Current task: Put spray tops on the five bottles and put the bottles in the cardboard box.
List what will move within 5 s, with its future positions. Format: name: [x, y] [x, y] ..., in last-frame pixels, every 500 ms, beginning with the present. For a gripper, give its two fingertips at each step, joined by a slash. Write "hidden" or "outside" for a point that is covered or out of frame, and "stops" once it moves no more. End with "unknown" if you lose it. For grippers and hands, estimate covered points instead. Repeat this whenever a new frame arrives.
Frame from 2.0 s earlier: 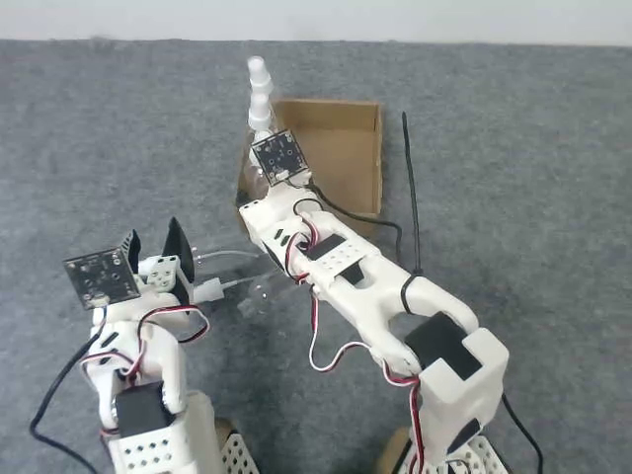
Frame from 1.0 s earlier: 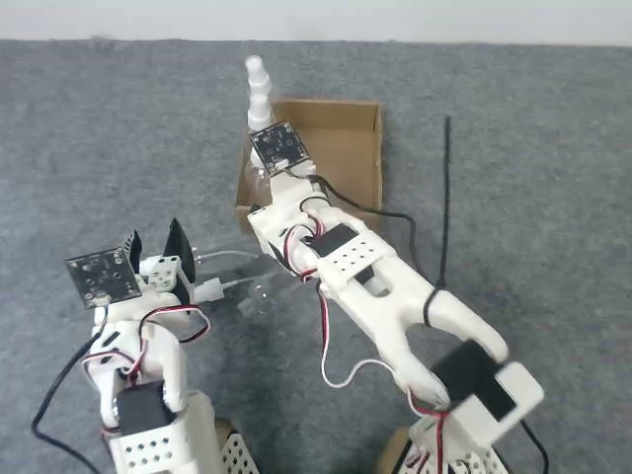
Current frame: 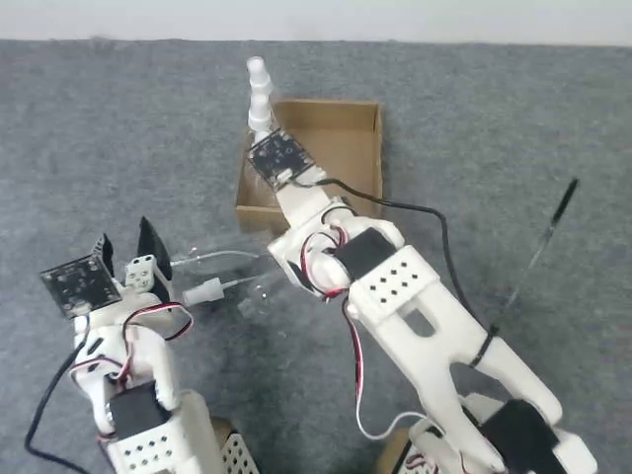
clear plastic bottle: [280, 288] [280, 288] [280, 288] [280, 288] [283, 295] [288, 300] [299, 304] [311, 308] [322, 311] [329, 313] [331, 319]
left gripper: [105, 233]/[143, 216] [98, 235]/[137, 218] [92, 238]/[130, 219] stops
right gripper: [278, 237]/[315, 210] [282, 267]/[306, 233] [286, 296]/[297, 255] [286, 315]/[287, 271] [284, 319]/[278, 277] [290, 321]/[279, 281] [304, 327]/[290, 285] [318, 333]/[305, 289] [321, 335]/[321, 292] [324, 332]/[336, 293] [320, 331]/[337, 293]

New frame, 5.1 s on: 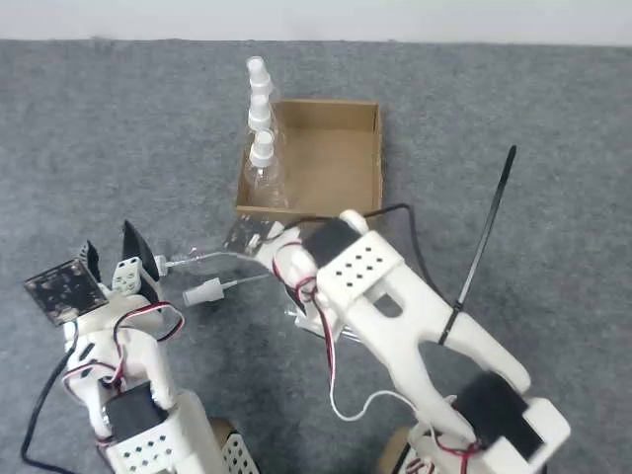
clear plastic bottle: [331, 320] [335, 321] [334, 320] [332, 318] [331, 318] [330, 317] [330, 304] hidden hidden hidden [392, 237]
left gripper: [88, 239]/[126, 220] [88, 239]/[126, 220] [86, 237]/[124, 217] [86, 237]/[124, 217] [86, 237]/[124, 217] [86, 237]/[124, 217] [90, 237]/[128, 218] [108, 235]/[147, 221] [125, 238]/[165, 226] [142, 242]/[183, 231] [160, 246]/[201, 237]
right gripper: [319, 331]/[337, 292] [314, 338]/[326, 295] [313, 341]/[324, 297] [317, 338]/[328, 297] [318, 336]/[328, 299] [317, 335]/[328, 298] [319, 315]/[337, 282] [336, 289]/[364, 263] [349, 274]/[380, 252] [360, 261]/[394, 243] [371, 249]/[407, 234]

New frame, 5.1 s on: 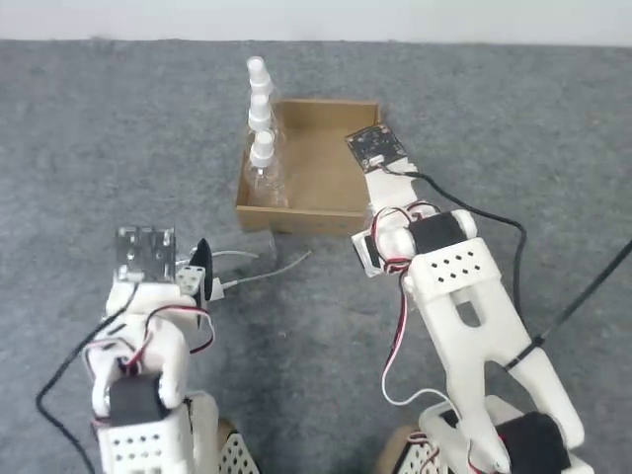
white spray top with tube: [219, 287] [219, 287] [219, 287] [219, 287] [219, 287] [219, 287] [219, 285] [218, 288] [213, 321] [219, 325] [210, 332]
left gripper: [163, 247]/[204, 238] [172, 280]/[217, 274] [180, 297]/[238, 286] [181, 306]/[231, 289] [183, 308]/[228, 288] [185, 309]/[224, 286] [184, 309]/[222, 284] [184, 304]/[221, 280] [188, 312]/[235, 293] [189, 312]/[234, 295] [189, 312]/[218, 304]

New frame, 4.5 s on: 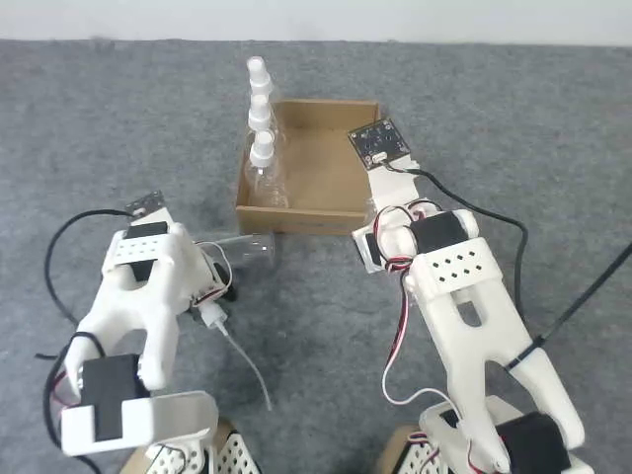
clear plastic bottle: [392, 235] [392, 235] [392, 235] [392, 235] [392, 235] [392, 234] [387, 240] [386, 240] [386, 239] [382, 240] [372, 245]
white spray top with tube: [219, 325] [210, 332] [204, 331] [200, 325] [197, 318] [192, 309] [190, 307] [164, 258] [167, 218] [170, 187] [148, 180]
left gripper: [189, 312]/[234, 295] [189, 312]/[218, 304] [185, 309]/[208, 302] [177, 298]/[199, 289] [168, 285]/[190, 274] [158, 274]/[179, 263] [155, 271]/[175, 259] [131, 235]/[151, 219] [133, 201]/[150, 182] [135, 175]/[149, 155] [114, 169]/[120, 151]
right gripper: [374, 244]/[411, 229] [374, 244]/[411, 229] [374, 244]/[411, 229] [374, 244]/[411, 229] [374, 244]/[411, 229] [373, 244]/[411, 228] [367, 249]/[406, 232] [366, 249]/[405, 232] [363, 246]/[402, 229] [357, 247]/[397, 228] [347, 251]/[386, 231]

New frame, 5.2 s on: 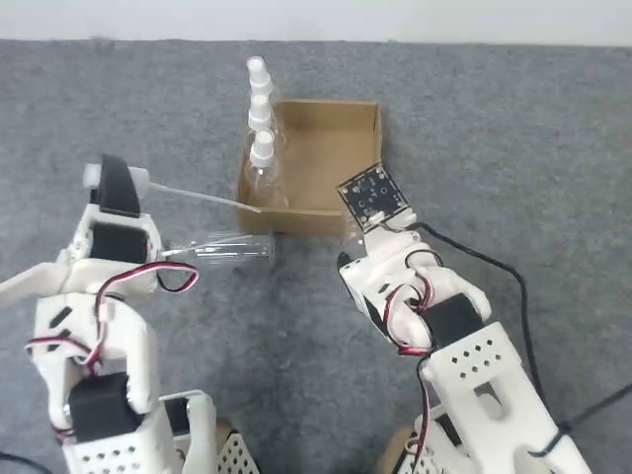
clear plastic bottle: [366, 248] [364, 247] [357, 251] [350, 255] [343, 259] [338, 260] [332, 260] [331, 256] stops
white spray top with tube: [135, 182] [134, 182] [145, 181] [155, 181] [166, 181] [182, 182] [193, 182] [181, 181] [185, 182] [197, 188] [215, 196]
left gripper: [102, 172]/[105, 154] [101, 172]/[104, 154] [111, 171]/[116, 153] [122, 170]/[129, 151] [134, 169]/[143, 150] [150, 169]/[161, 150] [160, 169]/[172, 149] [147, 169]/[159, 149] [152, 171]/[164, 151] [166, 177]/[178, 157] [186, 183]/[199, 165]
right gripper: [342, 254]/[380, 233] [340, 253]/[378, 231] [332, 257]/[370, 234] [325, 261]/[363, 236] [318, 264]/[356, 238] [314, 267]/[351, 238] [309, 269]/[347, 237] [306, 264]/[345, 230] stops

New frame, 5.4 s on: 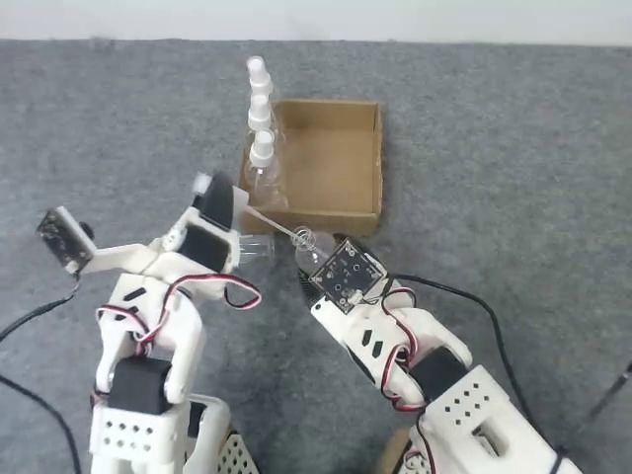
white spray top with tube: [234, 202] [240, 205] [256, 213] [272, 220] [285, 226] [287, 228] [296, 229] stops
left gripper: [205, 188]/[220, 171] [211, 191]/[227, 174] [230, 198]/[247, 183] [248, 205]/[267, 191] [263, 210]/[283, 199] [266, 213]/[287, 202] [271, 213]/[298, 203] [273, 219]/[312, 210] [273, 227]/[325, 218] [262, 231]/[322, 220] [201, 216]/[255, 195]

